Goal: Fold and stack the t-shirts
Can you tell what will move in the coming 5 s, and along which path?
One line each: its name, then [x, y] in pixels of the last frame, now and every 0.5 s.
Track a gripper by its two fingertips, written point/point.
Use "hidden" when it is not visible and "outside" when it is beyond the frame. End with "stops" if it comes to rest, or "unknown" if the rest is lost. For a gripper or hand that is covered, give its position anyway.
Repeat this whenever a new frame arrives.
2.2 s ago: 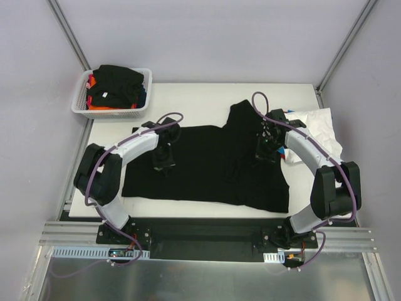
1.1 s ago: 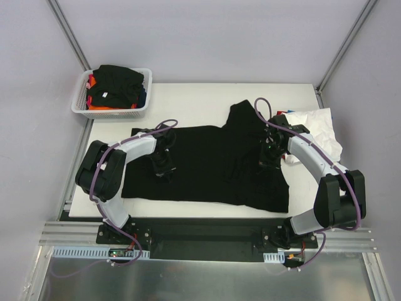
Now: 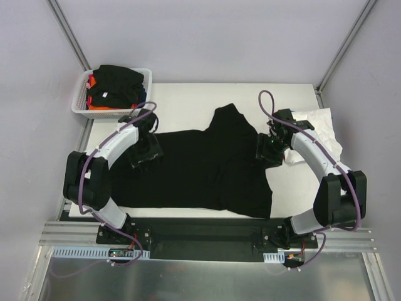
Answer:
robot's left gripper: [141, 170]/[158, 163] [130, 153]/[144, 145] [110, 140]/[123, 131] [97, 133]/[109, 122] [106, 129]/[116, 118] [109, 143]/[118, 135] [110, 137]/[116, 132] [113, 135]/[118, 130] [112, 138]/[118, 133] [113, 136]/[115, 135] [110, 139]/[113, 137]
robot's right gripper: [253, 164]/[264, 167] [245, 145]/[256, 150] [245, 139]/[254, 144] [243, 137]/[252, 142] [243, 109]/[250, 114] [249, 115]/[254, 120] [246, 127]/[252, 132] [243, 131]/[248, 135] [244, 133]/[249, 137] stops

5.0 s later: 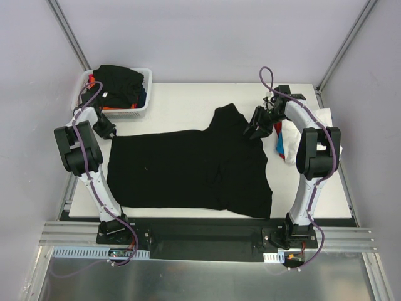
robot's left gripper: [110, 139]/[113, 137] [108, 141]/[111, 138] [104, 138]/[107, 136] [109, 140]/[112, 138] [112, 137]/[113, 136] [113, 136]/[113, 136] [124, 134]/[124, 134] [122, 134]/[122, 133] [128, 144]/[128, 144] stops
robot's right gripper: [245, 134]/[251, 138] [243, 134]/[249, 138] [242, 134]/[248, 138] [242, 135]/[248, 139] [243, 136]/[249, 140] [241, 136]/[248, 140] [239, 134]/[246, 138] [238, 135]/[243, 139] [241, 121]/[245, 124] [242, 117]/[245, 121] [243, 110]/[246, 114]

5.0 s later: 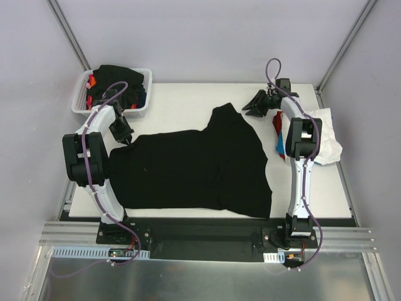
black t-shirt: [196, 169] [196, 169] [196, 169] [196, 169] [196, 169] [195, 171] [193, 176] [192, 181] [192, 183] stops
robot's left gripper: [128, 144]/[129, 144] [128, 145]/[128, 145] [128, 150]/[128, 149] [128, 150]/[128, 149] [131, 146]/[132, 146] [133, 144]/[134, 143] [135, 158]/[135, 158] [131, 168]/[131, 168] [115, 170]/[116, 170] [107, 170]/[108, 170] [101, 161]/[102, 161]
robot's right gripper: [243, 110]/[246, 114] [238, 110]/[240, 114] [228, 114]/[230, 118] [229, 117]/[229, 117] [229, 116]/[229, 116] [227, 123]/[227, 123] [233, 146]/[233, 146] [240, 162]/[240, 162] [243, 167]/[243, 167] [246, 171]/[246, 171] [247, 171]/[247, 171]

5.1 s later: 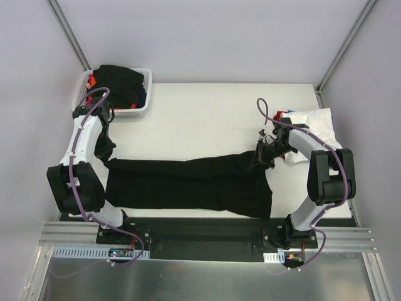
robot's left gripper: [102, 163]/[102, 162] [99, 181]/[114, 175] [100, 175]/[118, 166] [111, 176]/[123, 169] [114, 173]/[114, 173] [103, 173]/[106, 171] [98, 171]/[111, 163] [134, 155]/[146, 148] [137, 155]/[148, 148] [135, 159]/[147, 152] [132, 159]/[145, 153]
robot's right gripper: [247, 171]/[247, 171] [247, 174]/[248, 175] [245, 158]/[253, 163] [234, 149]/[238, 152] [235, 152]/[239, 155] [235, 155]/[239, 158] [236, 155]/[239, 157] [244, 154]/[249, 157] [239, 158]/[244, 161] [238, 163]/[244, 166] [236, 162]/[242, 165]

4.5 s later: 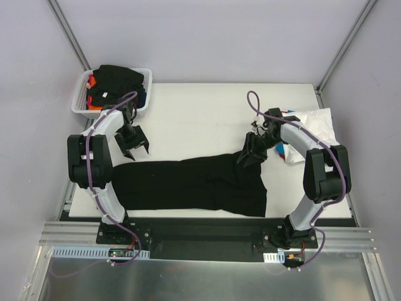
robot's left gripper: [135, 159]/[147, 153] [132, 159]/[145, 153] [131, 162]/[144, 156] [131, 162]/[144, 156] [132, 159]/[144, 153] [133, 160]/[146, 154] [132, 166]/[145, 159] [133, 158]/[146, 152] [139, 159]/[152, 153] [140, 163]/[154, 157] [140, 163]/[154, 157]
robot's right gripper: [238, 162]/[243, 166] [236, 162]/[242, 165] [236, 164]/[241, 167] [238, 166]/[240, 167] [241, 161]/[242, 162] [251, 184]/[252, 185] [256, 210]/[262, 212] [245, 181]/[251, 183] [232, 165]/[237, 167] [222, 160]/[227, 162] [220, 166]/[225, 168]

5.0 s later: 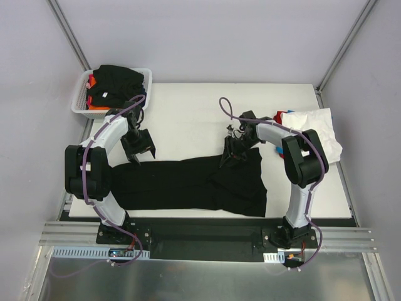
robot's left gripper: [140, 163]/[154, 158] [139, 169]/[152, 163] [137, 173]/[151, 167] [137, 172]/[151, 166] [138, 173]/[151, 167] [141, 167]/[154, 161] [141, 167]/[154, 161] [140, 169]/[154, 163] [141, 169]/[155, 164] [142, 171]/[155, 165] [143, 173]/[157, 168]
robot's right gripper: [220, 166]/[224, 168] [219, 175]/[223, 176] [223, 200]/[228, 200] [226, 181]/[234, 181] [228, 162]/[234, 163] [218, 165]/[224, 167] [219, 171]/[222, 172] [220, 171]/[220, 171] [221, 169]/[221, 169] [220, 184]/[220, 184] [218, 199]/[218, 199]

